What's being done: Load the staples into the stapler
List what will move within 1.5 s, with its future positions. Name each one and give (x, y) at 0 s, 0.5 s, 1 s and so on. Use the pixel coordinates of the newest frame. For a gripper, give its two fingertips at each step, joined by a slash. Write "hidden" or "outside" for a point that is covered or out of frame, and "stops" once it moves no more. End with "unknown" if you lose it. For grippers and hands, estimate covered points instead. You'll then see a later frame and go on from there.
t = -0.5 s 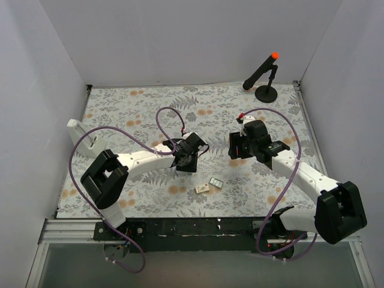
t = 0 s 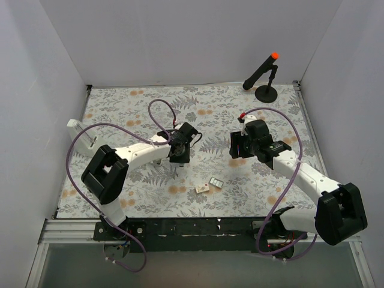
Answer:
robot's left gripper: (178, 161)/(184, 161) (164, 151)/(182, 150) (114, 99)/(137, 88) (41, 97)/(68, 86)
robot's right gripper: (230, 152)/(242, 150) (238, 145)/(252, 143) (271, 102)/(295, 103) (305, 85)/(335, 91)

